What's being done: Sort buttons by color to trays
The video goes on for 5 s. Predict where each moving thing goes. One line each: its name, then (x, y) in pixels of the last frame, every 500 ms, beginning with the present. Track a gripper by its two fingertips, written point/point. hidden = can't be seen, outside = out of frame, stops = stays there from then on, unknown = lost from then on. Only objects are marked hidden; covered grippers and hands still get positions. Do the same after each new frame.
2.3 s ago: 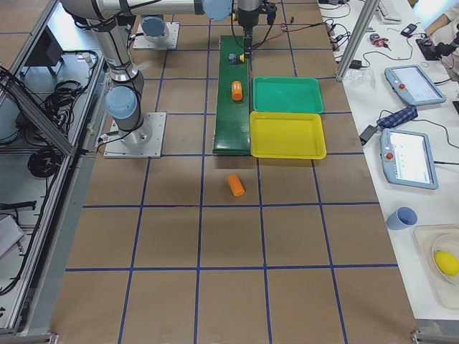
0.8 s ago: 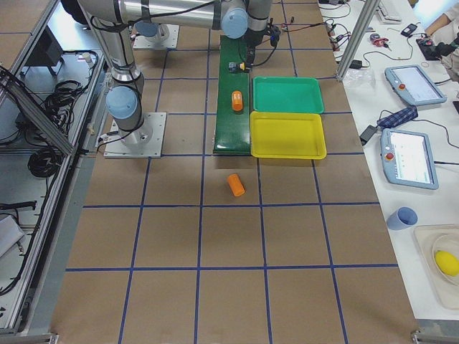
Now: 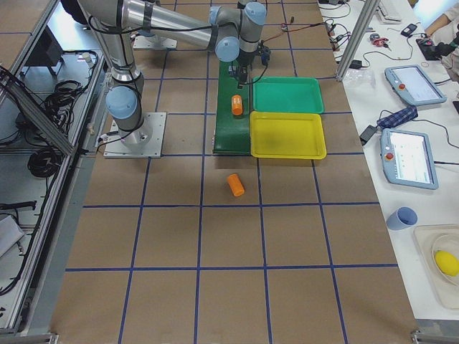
orange cylinder with white print: (237, 105) (237, 109) (237, 113) (237, 117) (237, 120) (237, 124) (237, 127) (237, 131) (237, 135) (237, 139) (237, 143)
yellow push button: (237, 71) (237, 74) (237, 77) (237, 80) (236, 84) (236, 87) (236, 89) (236, 93) (236, 96) (236, 99) (236, 102)
robot's left gripper: (241, 29)/(240, 37) (242, 9)/(242, 18) (239, 0)/(242, 9) (239, 7)/(242, 15) (238, 11)/(241, 19) (238, 13)/(241, 21) (239, 17)/(240, 20) (242, 14)/(243, 17) (245, 10)/(247, 14) (243, 17)/(243, 20) (237, 30)/(238, 34)
robot's right gripper: (237, 77)/(238, 90) (235, 79)/(235, 92) (235, 82)/(236, 95) (235, 87)/(237, 100) (238, 89)/(240, 103) (237, 90)/(239, 103) (237, 89)/(239, 103) (237, 90)/(239, 103) (237, 90)/(238, 104) (236, 91)/(238, 104) (234, 93)/(235, 106)

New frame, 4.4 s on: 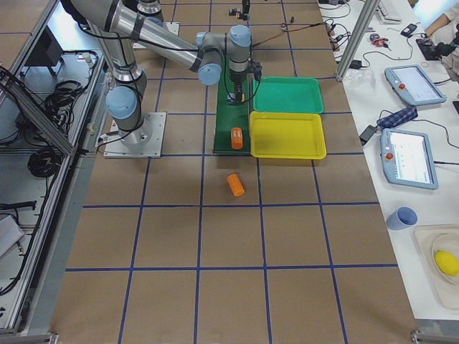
orange cylinder with white print: (237, 138) (237, 142) (242, 152) (247, 163) (252, 175) (250, 177) (247, 179) stops
plain orange cylinder: (235, 185) (235, 185) (232, 187) (228, 190) (224, 193) (219, 196) (215, 198) stops
yellow push button: (236, 99) (236, 101) (243, 104) (250, 106) (258, 108) (266, 123) (273, 141) (276, 147) stops
green push button: hidden hidden hidden hidden hidden hidden (237, 79) hidden hidden hidden (237, 91)
robot's left gripper: (244, 14)/(245, 18) (238, 28)/(238, 32) (237, 33)/(238, 37) (237, 31)/(238, 37) (242, 13)/(244, 21) outside/(245, 0) outside (238, 2)/(238, 10) (240, 6)/(240, 14) (240, 9)/(239, 16) (240, 11)/(240, 15)
robot's right gripper: (237, 91)/(238, 104) (235, 92)/(236, 105) (229, 97)/(230, 109) (229, 101)/(230, 107) (248, 104)/(249, 110) (267, 128)/(270, 135) (269, 141)/(273, 148) (268, 139)/(272, 150) (259, 125)/(263, 137) (242, 110)/(245, 122) (238, 96)/(239, 106)

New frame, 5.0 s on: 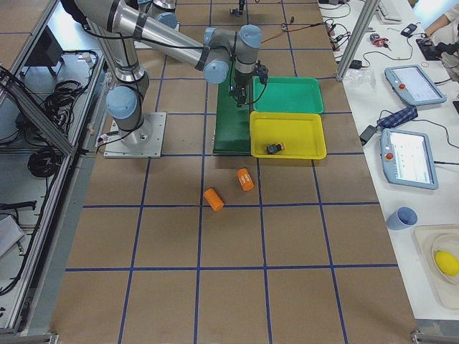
green push button: (237, 90) (237, 94) (237, 97) (237, 101) (241, 99) (247, 96) (255, 97) (263, 100) (271, 102) stops
green push button: (236, 12) (241, 9) (246, 6) (245, 17) hidden hidden hidden hidden hidden hidden hidden
robot's left gripper: (240, 12)/(240, 15) (248, 7)/(248, 10) (253, 4)/(254, 8) (251, 17)/(252, 20) (247, 26)/(248, 30) (244, 32)/(245, 36) (244, 31)/(245, 37) (242, 23)/(243, 33) outside/(246, 7) outside outside
robot's right gripper: (238, 96)/(239, 107) (240, 89)/(241, 102) (240, 88)/(241, 102) (238, 91)/(238, 104) (236, 96)/(236, 105) (241, 96)/(241, 102) (264, 92)/(265, 98) (275, 92)/(276, 98) (274, 90)/(276, 101) (269, 87)/(271, 98) (256, 91)/(259, 103)

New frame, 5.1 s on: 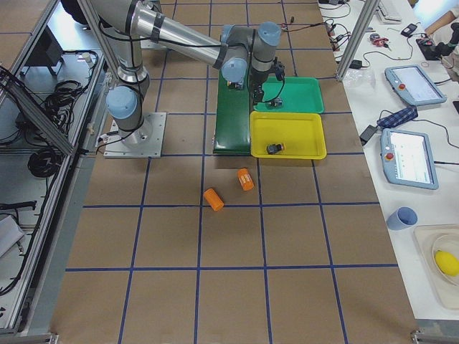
yellow push button: (235, 84) (235, 87) (235, 90) (235, 93) (235, 96) (235, 99) (235, 102) (235, 105) (235, 108) (251, 118) (266, 128)
robot's right gripper: (251, 92)/(254, 105) (237, 97)/(240, 111) (235, 101)/(236, 115) (237, 100)/(237, 114) (240, 100)/(240, 114) (239, 99)/(240, 114) (239, 98)/(238, 112) (239, 99)/(239, 113) (240, 103)/(239, 114) (246, 105)/(246, 112) (272, 114)/(274, 121)

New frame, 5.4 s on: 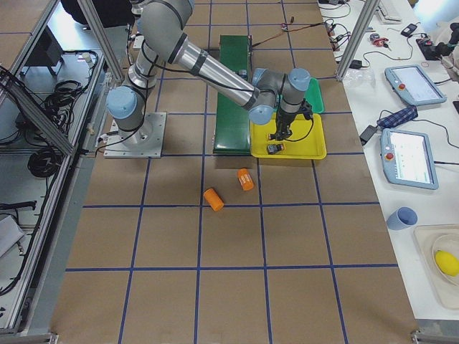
green push button: (240, 75) hidden hidden hidden hidden hidden (239, 93) (239, 96) (239, 100) (239, 103) (239, 105)
robot's right gripper: (279, 133)/(281, 139) (278, 134)/(283, 145) (273, 118)/(279, 134) (255, 105)/(260, 120) (240, 101)/(242, 114) (238, 95)/(240, 108) stops

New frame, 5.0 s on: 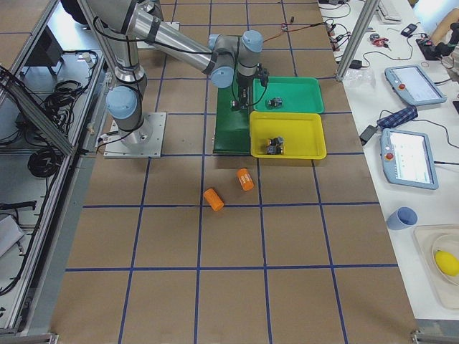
green push button: (239, 105) (242, 103) (247, 100) (269, 85) (273, 80) (274, 86) (275, 94) stops
robot's right gripper: (240, 96)/(241, 107) (241, 99)/(241, 106) (253, 94)/(253, 100) (271, 79)/(273, 84) (273, 75)/(275, 80) (273, 75)/(275, 81) (271, 69)/(273, 76) (255, 53)/(258, 62) (241, 39)/(245, 53) stops

